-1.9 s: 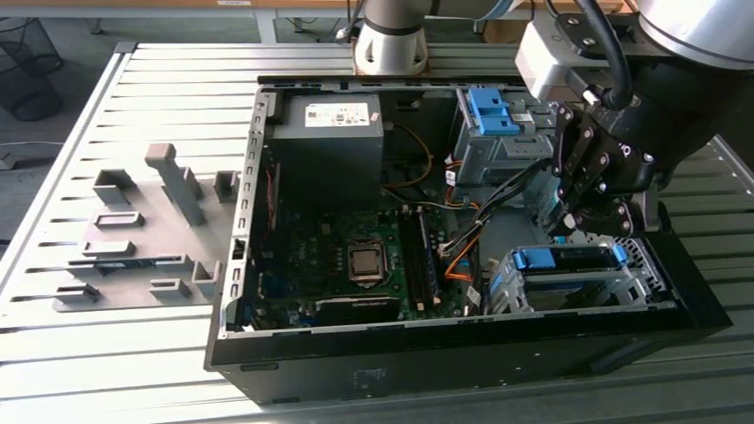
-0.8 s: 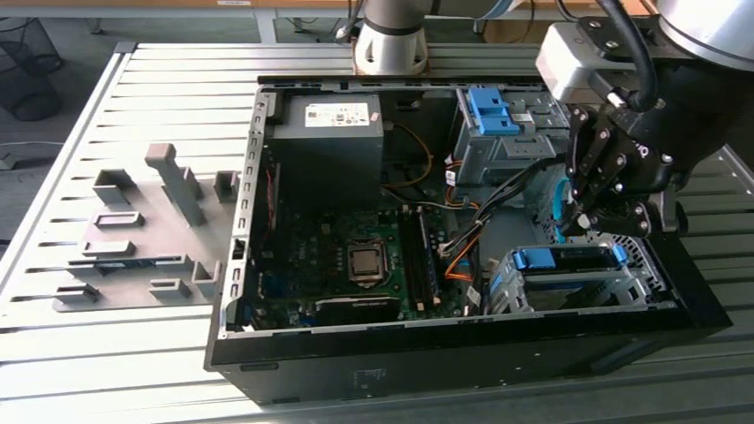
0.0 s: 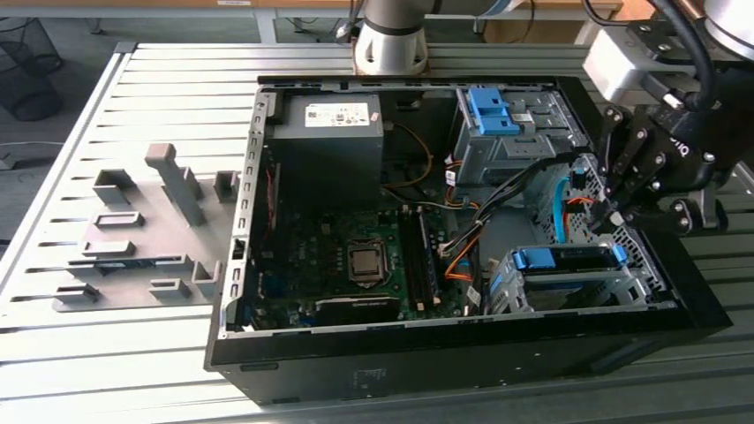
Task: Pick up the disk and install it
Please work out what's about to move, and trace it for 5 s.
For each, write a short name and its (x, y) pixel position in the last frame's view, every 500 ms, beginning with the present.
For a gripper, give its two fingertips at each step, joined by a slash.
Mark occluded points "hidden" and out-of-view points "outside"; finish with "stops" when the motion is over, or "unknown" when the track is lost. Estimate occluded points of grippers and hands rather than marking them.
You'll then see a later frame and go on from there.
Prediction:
black robot gripper: (590, 230)/(595, 219) (591, 224)/(593, 213) (591, 219)/(591, 207) (591, 214)/(589, 201) (591, 211)/(588, 198) (591, 210)/(587, 197) stops

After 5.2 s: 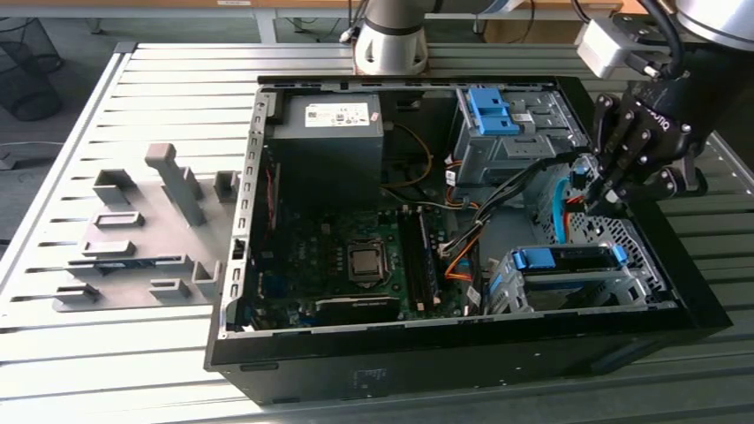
orange SATA cable: (573, 208) (573, 210) (574, 213) (574, 216) (575, 219) stops
black robot gripper: (586, 208)/(584, 203) (586, 212)/(584, 207) (586, 219)/(584, 213) (585, 226)/(584, 220) (584, 233)/(583, 227) (583, 236)/(582, 230) (583, 237)/(581, 231) (581, 239)/(580, 233) stops

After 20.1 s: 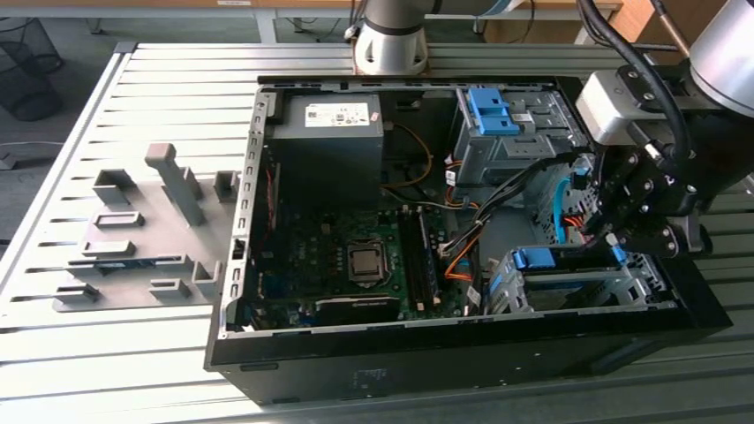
black robot gripper: (588, 246)/(584, 230) (587, 241)/(584, 225) (587, 241)/(584, 224) (587, 240)/(584, 224) (587, 240)/(584, 224) (585, 238)/(583, 222) (583, 236)/(581, 220) (581, 233)/(579, 218) (580, 231)/(577, 216) (575, 226)/(573, 211) (570, 221)/(568, 206)

